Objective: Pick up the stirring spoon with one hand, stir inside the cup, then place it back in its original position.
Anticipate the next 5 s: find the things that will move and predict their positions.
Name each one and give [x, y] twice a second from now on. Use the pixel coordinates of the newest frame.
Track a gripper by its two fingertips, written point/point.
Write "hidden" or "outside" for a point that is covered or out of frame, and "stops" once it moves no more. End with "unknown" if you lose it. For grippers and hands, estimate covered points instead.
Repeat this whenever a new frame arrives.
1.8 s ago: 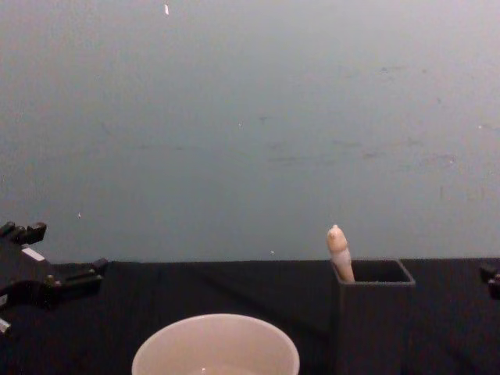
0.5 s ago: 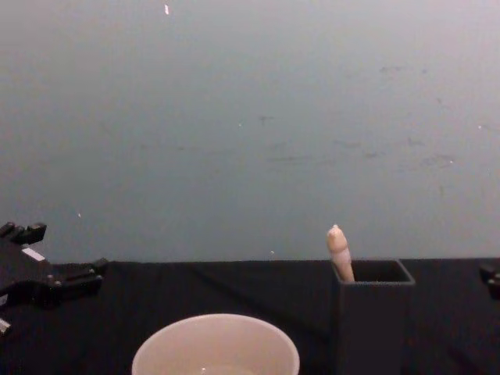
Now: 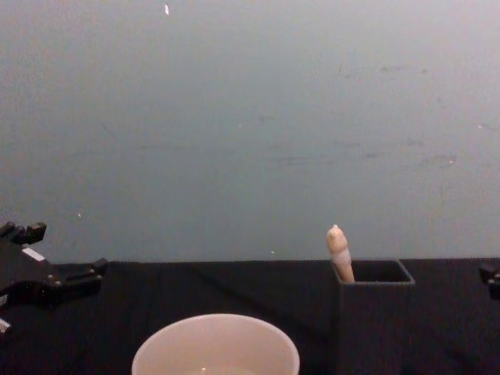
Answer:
wooden-handled spoon: [353, 298] [353, 298] [353, 298] [353, 298] [353, 298] [353, 298] [353, 298] [353, 298] [353, 298] [354, 292] [356, 282]
robot's right gripper: [488, 271]/outside [488, 271]/outside [476, 256]/outside [428, 224]/[479, 196] [379, 240]/[428, 215] [340, 252]/[394, 229] [310, 260]/[364, 236] [302, 266]/[356, 241] [304, 265]/[354, 242] [316, 259]/[343, 247] [325, 255]/[337, 250]

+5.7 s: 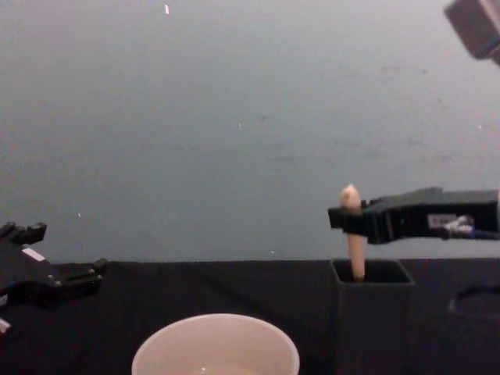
wooden-handled spoon: [358, 268] [366, 198] [345, 181] [305, 199] [266, 217] [243, 257] [233, 281] [226, 292] [230, 300] [236, 306] [232, 315]
robot's right gripper: [336, 215]/[348, 210] [352, 137]/[365, 134] [352, 71]/[365, 72] [296, 74]/[309, 75] [251, 135]/[263, 133] [229, 195]/[242, 191] [223, 216]/[236, 211] [212, 233]/[226, 227] [219, 234]/[232, 228] [234, 240]/[247, 233] [219, 253]/[232, 245]

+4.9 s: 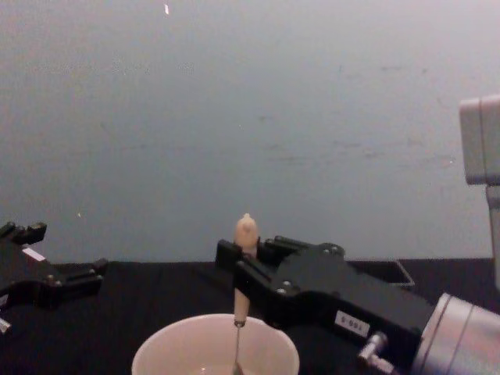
wooden-handled spoon: [241, 311] [204, 323] [199, 308] [222, 298] [241, 304] [242, 316] [216, 324] [204, 313] [225, 306] [240, 316] [240, 325]
robot's right gripper: [226, 249]/[240, 241] [183, 263]/[197, 255] [181, 243]/[196, 237] [208, 238]/[222, 232] [228, 239]/[241, 233] [228, 252]/[241, 245] [197, 260]/[211, 252] [182, 249]/[197, 242] [210, 243]/[224, 236] [232, 253]/[245, 246] [226, 261]/[240, 254]

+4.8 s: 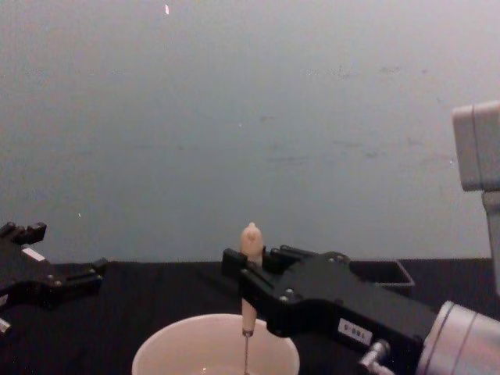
wooden-handled spoon: [248, 322] [227, 330] [226, 319] [225, 308] [232, 303] [251, 258] [288, 197] [326, 196] [363, 195] [382, 204] [372, 227]
robot's right gripper: [232, 257]/[246, 250] [210, 263]/[224, 256] [180, 246]/[195, 239] [196, 239]/[210, 233] [218, 246]/[232, 240] [235, 201]/[249, 196] [290, 92]/[304, 90] [367, 73]/[381, 71] [384, 116]/[398, 113] [372, 130]/[387, 128] [363, 163]/[377, 160]

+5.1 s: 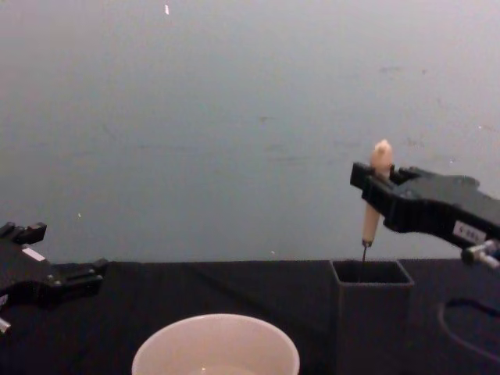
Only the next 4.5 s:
wooden-handled spoon: [370, 232] [369, 268] [371, 272] [359, 289] [352, 298] stops
robot's right gripper: [361, 171]/[375, 168] [357, 209]/[371, 206] [357, 216]/[371, 213] [345, 217]/[379, 208] [331, 221]/[393, 204] [338, 201]/[400, 188] [416, 190]/[481, 177] [425, 291]/[488, 269] stops

